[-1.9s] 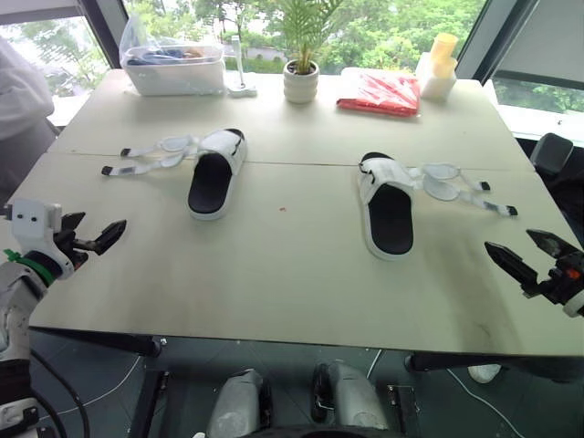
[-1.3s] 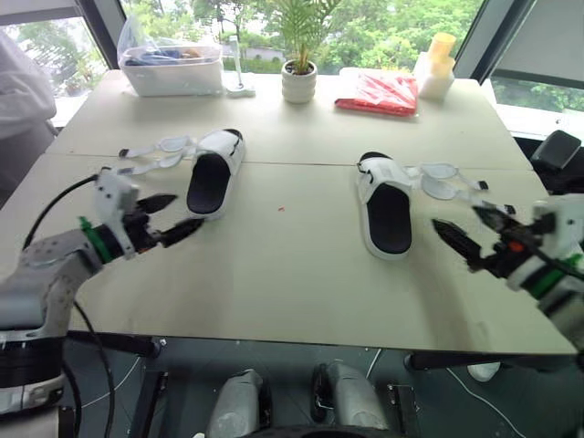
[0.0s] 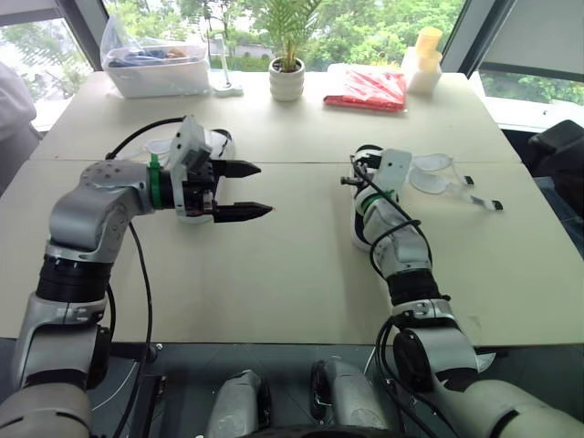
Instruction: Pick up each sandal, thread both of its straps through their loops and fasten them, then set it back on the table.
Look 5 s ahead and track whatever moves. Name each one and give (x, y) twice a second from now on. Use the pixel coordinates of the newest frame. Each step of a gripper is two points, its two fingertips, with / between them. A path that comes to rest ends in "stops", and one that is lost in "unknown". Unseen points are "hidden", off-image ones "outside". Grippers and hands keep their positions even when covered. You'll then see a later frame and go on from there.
white sandal with black insole: (377, 197) (353, 233) (333, 262) (331, 261) (331, 261) (331, 261) (331, 261) (334, 262) (339, 268) (339, 268) (338, 273)
left gripper: (261, 170)/(274, 209) (258, 193)/(265, 233) (256, 209)/(257, 250) (252, 201)/(255, 241) (247, 200)/(254, 237) (247, 197)/(255, 233) (254, 204)/(263, 240) (271, 246)/(273, 245) (276, 247)/(277, 244) (276, 247)/(277, 244) (276, 252)/(278, 249)
right gripper: (380, 161)/(356, 162) (350, 222)/(338, 229) (326, 267)/(322, 287) (330, 243)/(321, 297) (333, 219)/(334, 259) (320, 199)/(314, 202) (298, 193)/(287, 189) (305, 190)/(302, 189) (307, 199)/(305, 201) (304, 194)/(303, 195) (310, 235)/(309, 234)

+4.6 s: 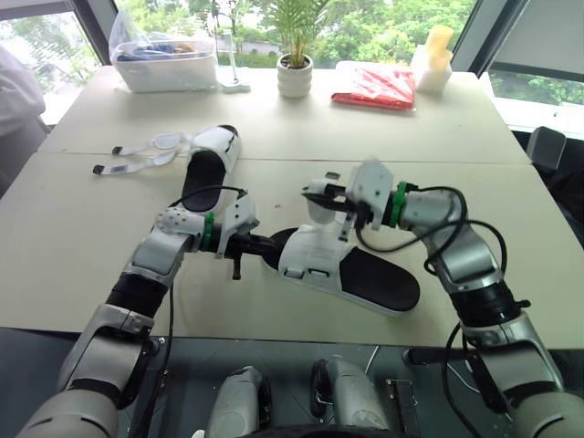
right gripper: (304, 193)/(302, 194) (311, 245)/(310, 244) (316, 209)/(309, 235) (321, 173)/(308, 226) (292, 226)/(278, 238) (286, 233)/(277, 239) (281, 225)/(280, 227) (298, 210)/(298, 212) (314, 234)/(314, 234) (323, 284)/(325, 301) (326, 295)/(325, 327)

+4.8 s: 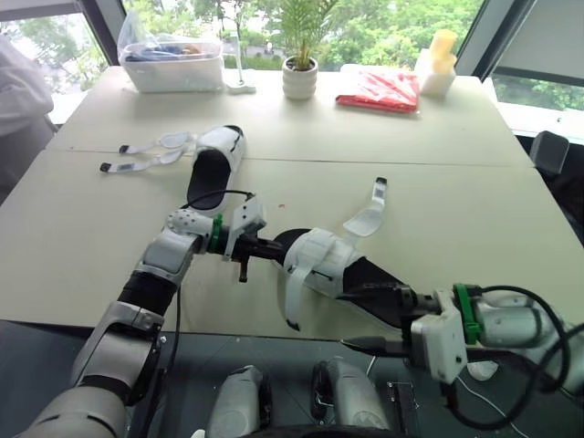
left gripper: (283, 253)/(285, 249) (287, 254)/(288, 250) (287, 253)/(289, 249) (288, 253)/(290, 249) (290, 253)/(292, 249) (290, 251)/(292, 248) (292, 251)/(293, 247) (293, 251)/(295, 247) (293, 249)/(295, 245) stops
right gripper: (336, 297)/(340, 342) (312, 294)/(302, 305) (287, 317)/(284, 318) (293, 283)/(290, 284) (297, 255)/(296, 256) (297, 264)/(296, 266) (297, 266)/(296, 268) (298, 267)/(297, 269) (312, 254)/(295, 293) (308, 250)/(298, 260) (310, 252)/(301, 263)

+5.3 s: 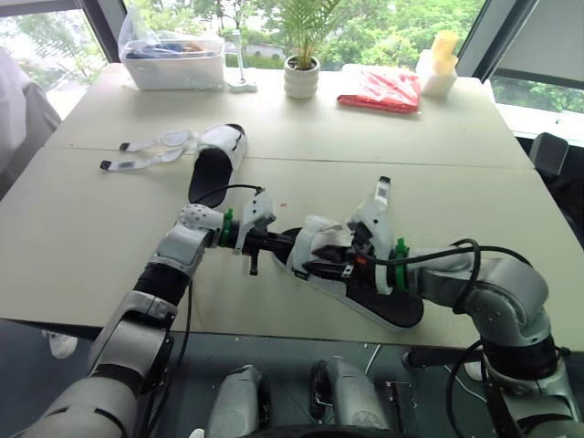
white sandal with black insole: (348, 276) (348, 276) (347, 259) (348, 247) (344, 242) (343, 242) (342, 243) (339, 239) (338, 235) (339, 234) (333, 230)
right gripper: (311, 253)/(302, 266) (321, 297)/(311, 312) (307, 273)/(295, 284) (315, 263)/(305, 272) (308, 257)/(302, 262) (308, 259)/(297, 269) (308, 260)/(293, 274) (307, 258)/(299, 264) (308, 255)/(301, 262) (312, 250)/(296, 265) (311, 245)/(296, 258)

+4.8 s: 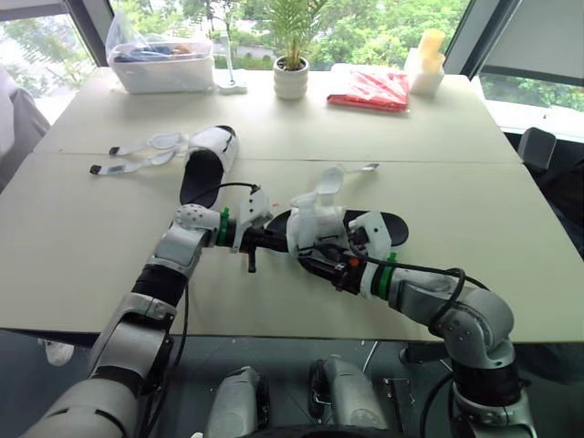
white sandal with black insole: (336, 231) (330, 230) (333, 232) (338, 234) (339, 234) (342, 236) (345, 239) (349, 244) (355, 254) (359, 262) (358, 264)
left gripper: (287, 244)/(289, 240) (283, 243)/(285, 239) (285, 242)/(287, 239) (289, 242)/(290, 239) (290, 243)/(292, 239) (292, 243)/(294, 240) (294, 245)/(296, 241) (296, 245)/(298, 242) (298, 245)/(300, 241) stops
right gripper: (313, 245)/(297, 259) (308, 245)/(294, 255) (291, 262)/(278, 272) (297, 268)/(284, 280) (311, 260)/(299, 270) (312, 259)/(303, 267) (311, 264)/(306, 269) (310, 276)/(308, 278) (311, 300)/(309, 301) (314, 252)/(309, 255) (322, 221)/(306, 229)

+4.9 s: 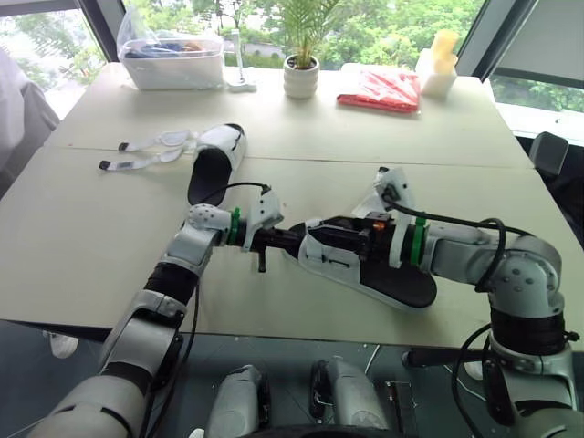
white sandal with black insole: (359, 264) (358, 263) (357, 263) (358, 263) (360, 261) (363, 257) (366, 249) stops
right gripper: (321, 222)/(306, 229) (323, 218)/(305, 231) (324, 214)/(304, 232) (315, 210)/(302, 222) (315, 206)/(311, 208) (330, 204)/(327, 206) (333, 203)/(330, 205) (354, 182)/(335, 192) (335, 208)/(328, 213) (330, 195)/(327, 197) (361, 174)/(358, 176)

